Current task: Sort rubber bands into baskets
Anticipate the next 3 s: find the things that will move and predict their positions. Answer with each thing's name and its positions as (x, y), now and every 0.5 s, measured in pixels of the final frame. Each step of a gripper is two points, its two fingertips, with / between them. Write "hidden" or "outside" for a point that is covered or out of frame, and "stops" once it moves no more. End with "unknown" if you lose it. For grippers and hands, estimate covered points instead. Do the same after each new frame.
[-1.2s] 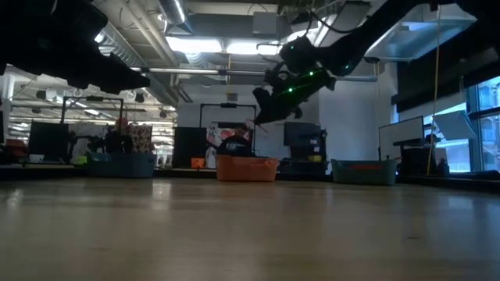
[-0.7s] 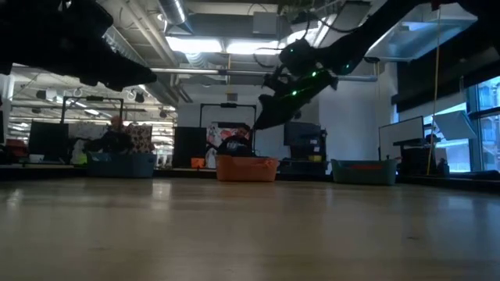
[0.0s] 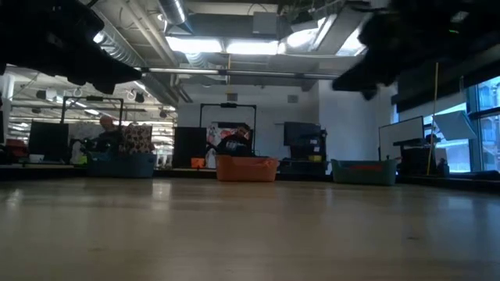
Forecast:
robot's left gripper: (138, 76)/(138, 75) (133, 93)/(133, 93) (126, 73)/(125, 73) (125, 67)/(125, 67) stops
robot's right gripper: (328, 85)/(327, 88) (383, 86)/(383, 87) (394, 92)/(394, 93) stops

